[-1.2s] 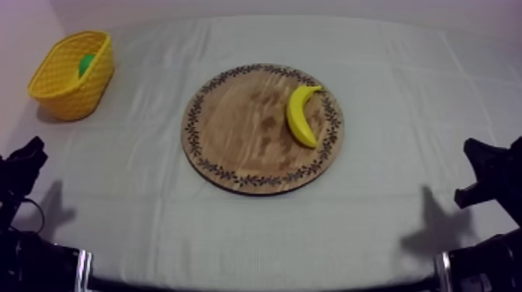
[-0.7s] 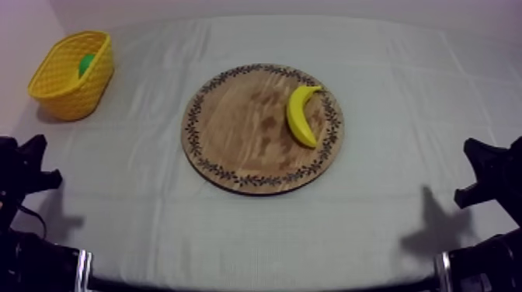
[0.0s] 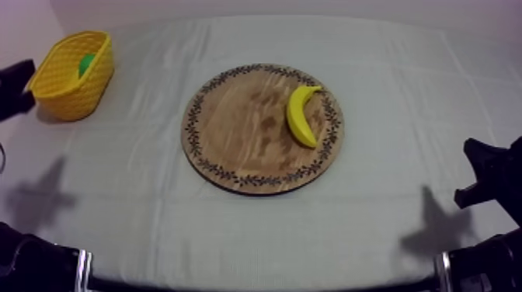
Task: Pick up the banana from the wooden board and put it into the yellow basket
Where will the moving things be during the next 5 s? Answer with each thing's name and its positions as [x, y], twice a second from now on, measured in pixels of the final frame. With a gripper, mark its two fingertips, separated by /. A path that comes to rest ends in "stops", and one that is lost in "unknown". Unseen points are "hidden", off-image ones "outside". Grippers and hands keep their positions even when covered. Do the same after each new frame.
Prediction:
robot's left gripper: [30, 70]/[30, 70] outside outside [267, 47]/[270, 48] [290, 61]/[305, 64] [285, 56]/[317, 62] [269, 65]/[322, 75] [262, 81]/[307, 91] [265, 89]/[306, 97] [267, 90]/[303, 97] [268, 95]/[297, 103]

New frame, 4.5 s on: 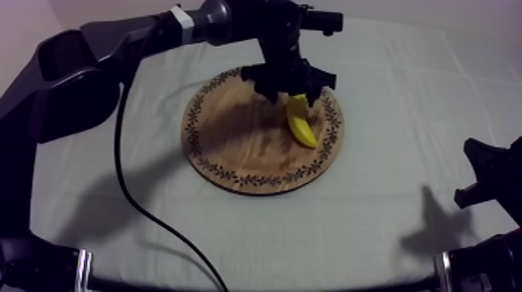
yellow banana: [299, 116] [294, 116] hidden hidden hidden [94, 6] [66, 31] [72, 49] [77, 66] stops
robot's left gripper: [267, 90]/[303, 97] [268, 95]/[297, 103] [276, 91]/[291, 96] [237, 10]/[253, 11] outside outside [46, 30]/[59, 23] [26, 36]/[50, 23] [15, 25]/[34, 12] [21, 61]/[37, 52] [36, 118]/[49, 116]

